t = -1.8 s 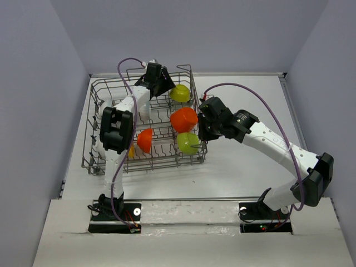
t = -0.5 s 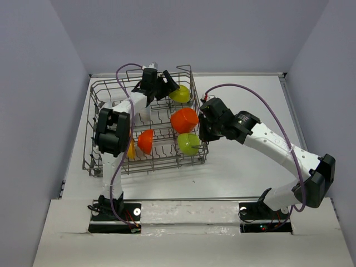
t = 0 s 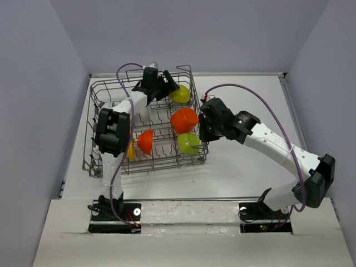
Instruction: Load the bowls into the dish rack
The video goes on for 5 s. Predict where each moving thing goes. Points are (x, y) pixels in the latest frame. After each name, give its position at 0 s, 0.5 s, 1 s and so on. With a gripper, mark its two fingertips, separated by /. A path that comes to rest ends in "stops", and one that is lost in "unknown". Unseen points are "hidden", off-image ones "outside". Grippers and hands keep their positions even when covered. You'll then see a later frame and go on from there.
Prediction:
lime green bowl: (180, 94) (180, 94) (180, 94) (180, 94) (180, 94) (179, 94) (178, 94) (177, 93) (176, 94) (173, 95) (171, 95)
robot's left gripper: (169, 95)/(180, 88) (169, 95)/(180, 88) (168, 95)/(179, 88) (168, 95)/(179, 89) (167, 96)/(179, 89) (167, 96)/(178, 90) (166, 96)/(178, 90) (165, 98)/(178, 91) (164, 98)/(176, 91) (161, 101)/(173, 93) (160, 101)/(172, 92)

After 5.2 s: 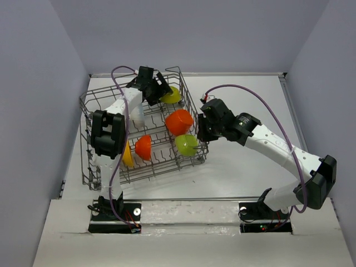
lime green bowl: (170, 95) (170, 95) (170, 95) (170, 95) (170, 95) (171, 95) (172, 95) (174, 95) (176, 95) stops
robot's left gripper: (160, 101)/(171, 92) (159, 100)/(170, 93) (158, 101)/(170, 92) (159, 99)/(170, 89) (158, 99)/(169, 89) (158, 98)/(168, 87) (159, 98)/(170, 88) (162, 98)/(173, 90) (167, 96)/(176, 90) (167, 97)/(179, 90) (168, 98)/(180, 91)

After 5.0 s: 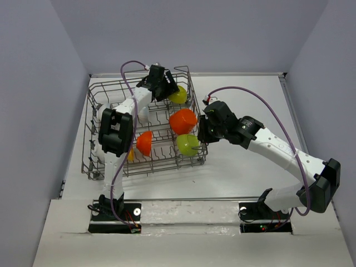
lime green bowl: (177, 95) (177, 95) (178, 95) (179, 96) (179, 98) (179, 100) (179, 102) stops
robot's left gripper: (168, 97)/(180, 91) (169, 96)/(179, 90) (169, 95)/(180, 91) (169, 96)/(179, 92) (169, 97)/(180, 95) (170, 98)/(181, 97) (170, 101)/(181, 101) (169, 103)/(181, 103) (167, 103)/(180, 103) (166, 92)/(180, 93) (152, 68)/(170, 68)
robot's right gripper: (197, 138)/(200, 138) (197, 138)/(200, 138) (197, 138)/(200, 138) (197, 138)/(200, 138) (197, 139)/(200, 138) (197, 138)/(200, 138) (196, 138)/(199, 137) (195, 138)/(198, 137) (195, 137)/(198, 137) (195, 137)/(198, 137) (184, 130)/(202, 127)

